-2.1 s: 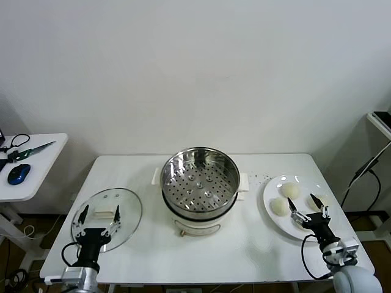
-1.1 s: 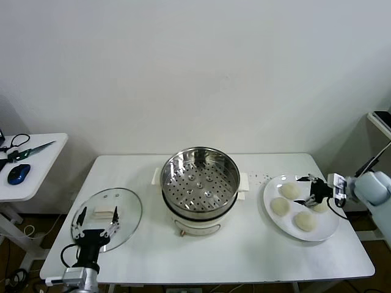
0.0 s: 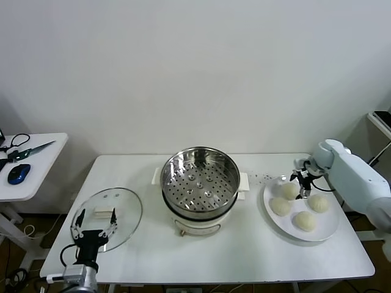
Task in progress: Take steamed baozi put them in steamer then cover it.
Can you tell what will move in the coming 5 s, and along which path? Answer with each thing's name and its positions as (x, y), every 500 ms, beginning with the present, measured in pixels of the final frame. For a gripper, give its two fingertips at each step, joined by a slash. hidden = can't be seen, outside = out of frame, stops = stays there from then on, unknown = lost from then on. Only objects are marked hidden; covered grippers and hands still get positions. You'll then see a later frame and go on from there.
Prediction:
white baozi: (291, 190) (288, 191) (290, 180) (271, 152) (235, 144) (203, 156) (199, 166) stops
robot's left gripper: (84, 209)/(114, 208) (85, 210)/(114, 209) (85, 211)/(114, 210) (86, 213)/(115, 212) (86, 215)/(115, 214) (83, 219)/(112, 218) (83, 222)/(113, 220) (84, 223)/(113, 222) (84, 223)/(114, 221) (83, 222)/(113, 221) (82, 227)/(112, 225)
robot's right gripper: (291, 184)/(296, 202) (290, 186)/(295, 202) (290, 177)/(295, 192) (261, 140)/(273, 153) (212, 139)/(230, 145) (193, 159)/(211, 160) (191, 168)/(211, 168) (192, 164)/(213, 165) (221, 141)/(242, 153) (266, 157)/(275, 177) (280, 184)/(287, 204)

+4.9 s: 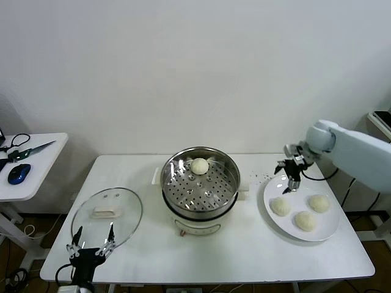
white baozi: (280, 206) (280, 206) (280, 206) (277, 198) (264, 161) (229, 141) (202, 157) (188, 176) (182, 184) stops
robot's left gripper: (82, 226)/(112, 224) (82, 230)/(112, 228) (83, 231)/(113, 229) (83, 232)/(113, 230) (88, 231)/(118, 229) (94, 229)/(124, 229) (95, 227)/(125, 227) (94, 227)/(123, 227) (95, 227)/(125, 227) (93, 227)/(123, 227) (92, 228)/(121, 228)
robot's right gripper: (279, 180)/(286, 200) (281, 196)/(287, 215) (279, 199)/(285, 217) (280, 196)/(285, 211) (267, 152)/(271, 168) (222, 137)/(225, 154) (188, 159)/(192, 176) (181, 176)/(185, 192) (184, 171)/(189, 191) (219, 154)/(226, 175) (277, 172)/(285, 194)

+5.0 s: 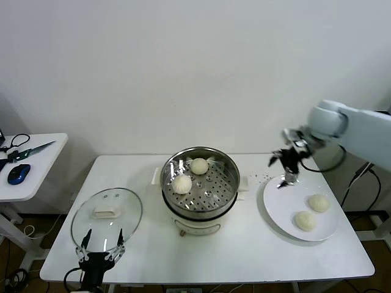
white baozi: (305, 221) (305, 221) (305, 221) (304, 218) (292, 205) (259, 198) (226, 190) (205, 188) (204, 194) (203, 201) (203, 201)
robot's left gripper: (92, 228)/(121, 228) (88, 233)/(119, 232) (85, 233)/(116, 232) (86, 233)/(117, 231) (89, 232)/(119, 231) (93, 232)/(123, 232) (91, 236)/(120, 235) (89, 238)/(118, 236) (90, 238)/(120, 237) (90, 238)/(119, 236) (90, 234)/(119, 233)
robot's right gripper: (277, 172)/(285, 194) (301, 201)/(310, 223) (303, 211)/(312, 233) (303, 214)/(310, 231) (288, 188)/(298, 203) (249, 148)/(267, 158) (206, 169)/(227, 170) (194, 199)/(215, 197) (191, 202)/(216, 200) (203, 173)/(227, 178) (249, 145)/(263, 164)

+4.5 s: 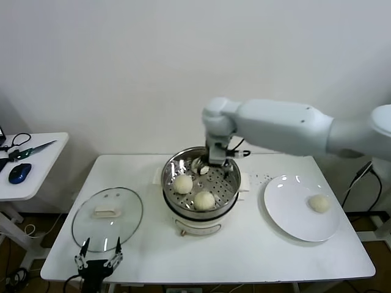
white baozi: (319, 203) (319, 203) (319, 203) (319, 203) (319, 203) (318, 203) (316, 198) (286, 159) (248, 146) (222, 164) (219, 179)
robot's left gripper: (90, 238)/(119, 236) (90, 234)/(119, 233) (88, 235)/(117, 234) (87, 237)/(117, 236) (87, 237)/(117, 236) (87, 240)/(117, 238) (88, 241)/(118, 239) (95, 238)/(124, 238) (102, 235)/(131, 236) (99, 237)/(128, 237) (99, 237)/(128, 237)
robot's right gripper: (203, 173)/(227, 178) (249, 145)/(263, 164) (299, 172)/(307, 192) (316, 191)/(323, 211) (319, 195)/(325, 215) (319, 198)/(325, 215) (317, 192)/(322, 207) (287, 148)/(291, 164) (242, 137)/(246, 154) (221, 159)/(226, 176) (220, 171)/(225, 187)

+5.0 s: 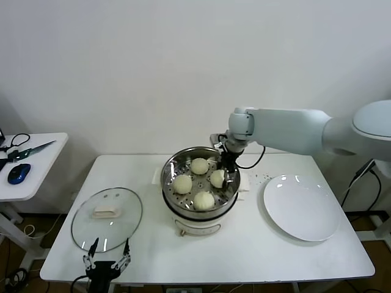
robot's left gripper: (99, 237)/(128, 237) (98, 237)/(127, 237) (95, 235)/(124, 235) (92, 233)/(121, 234) (88, 223)/(117, 230) (96, 214)/(112, 230) (103, 203)/(108, 218) (104, 198)/(106, 213) (104, 191)/(107, 205) (107, 194)/(109, 202) (107, 197)/(107, 199)
robot's right gripper: (220, 171)/(225, 187) (220, 168)/(226, 188) (219, 149)/(224, 170) (228, 130)/(221, 151) (257, 132)/(240, 145) (287, 159)/(267, 167) (305, 182)/(284, 188) (310, 190)/(289, 196) (310, 194)/(289, 200) stops

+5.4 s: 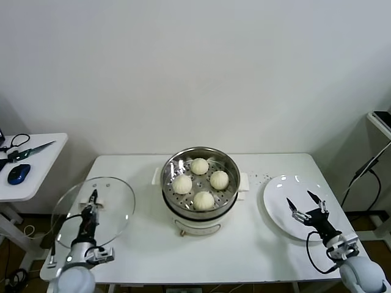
glass lid with white handle: (93, 213) (110, 193) (137, 179) (180, 174) (204, 175) (202, 178) stops
robot's left gripper: (98, 190)/(99, 191) (89, 171)/(90, 173) (138, 150)/(139, 151) (184, 148)/(184, 150) (206, 150)/(206, 152) (205, 152)/(205, 154) (202, 153)/(202, 155) (201, 155)/(201, 156) (200, 156)/(200, 158) (198, 152)/(199, 164) (188, 152)/(192, 170)
robot's right gripper: (308, 195)/(287, 201) (309, 191)/(288, 198) (309, 186)/(289, 194) stops

